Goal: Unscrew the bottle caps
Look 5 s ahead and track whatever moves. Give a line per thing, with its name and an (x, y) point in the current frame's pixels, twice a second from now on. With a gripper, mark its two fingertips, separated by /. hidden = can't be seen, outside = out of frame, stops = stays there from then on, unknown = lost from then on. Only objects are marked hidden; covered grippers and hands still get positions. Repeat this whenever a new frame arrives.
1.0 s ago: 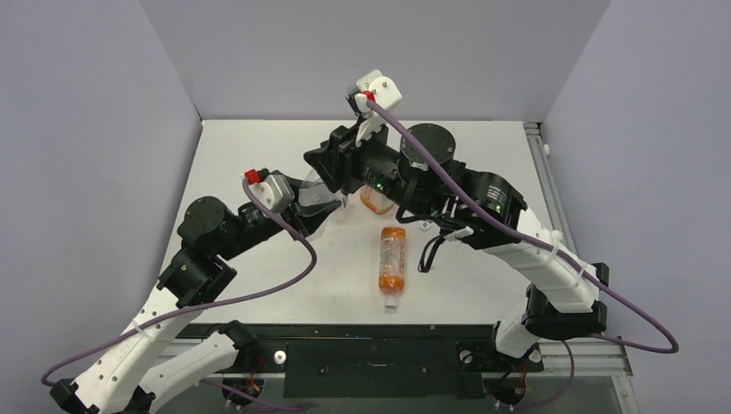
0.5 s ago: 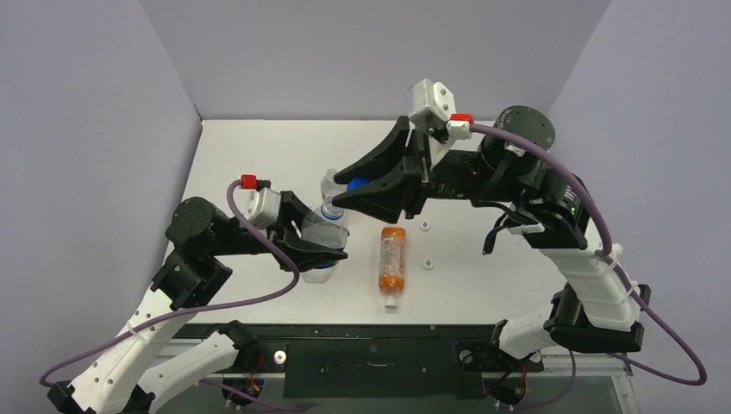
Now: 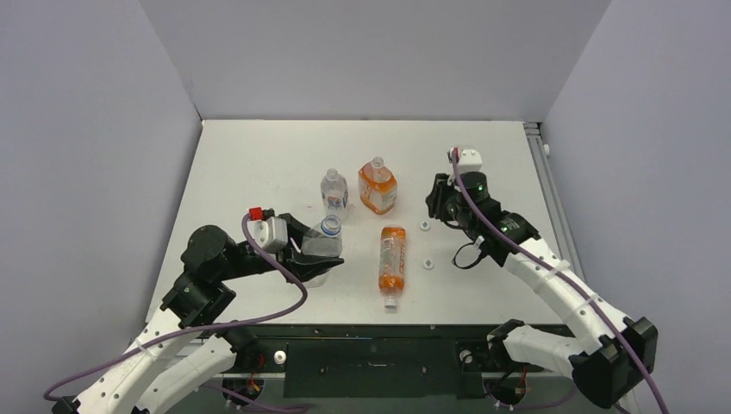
clear Pepsi bottle with blue label: (322, 250) (324, 252) (328, 248) (330, 245) (330, 244) (336, 240) (350, 234) stops
robot's left gripper: (342, 242)/(344, 254) (343, 246)/(345, 258) (345, 244)/(348, 255) (348, 238)/(351, 249) (348, 235)/(351, 246) (337, 219)/(352, 255) (291, 215)/(320, 239) (278, 220)/(310, 237) (277, 219)/(310, 234) (278, 215)/(310, 229) (246, 203)/(277, 206)
robot's right gripper: (428, 200)/(435, 200) (435, 232)/(442, 234) (430, 231)/(450, 237) (385, 161)/(407, 150) (320, 218)/(335, 201) (326, 211)/(332, 205) (343, 206)/(350, 201) (340, 211)/(347, 206) (339, 214)/(354, 205) (343, 205)/(369, 190) (478, 158)/(504, 170)

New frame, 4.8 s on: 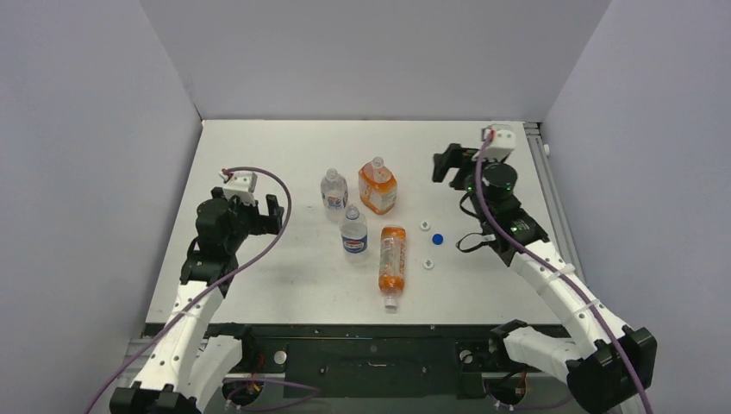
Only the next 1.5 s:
robot's left gripper: (249, 202)/(282, 207) (236, 218)/(266, 217) (240, 221)/(268, 220) (247, 206)/(277, 207)
robot's right gripper: (436, 156)/(464, 160) (514, 188)/(539, 207) (516, 206)/(539, 224) (502, 205)/(528, 220)

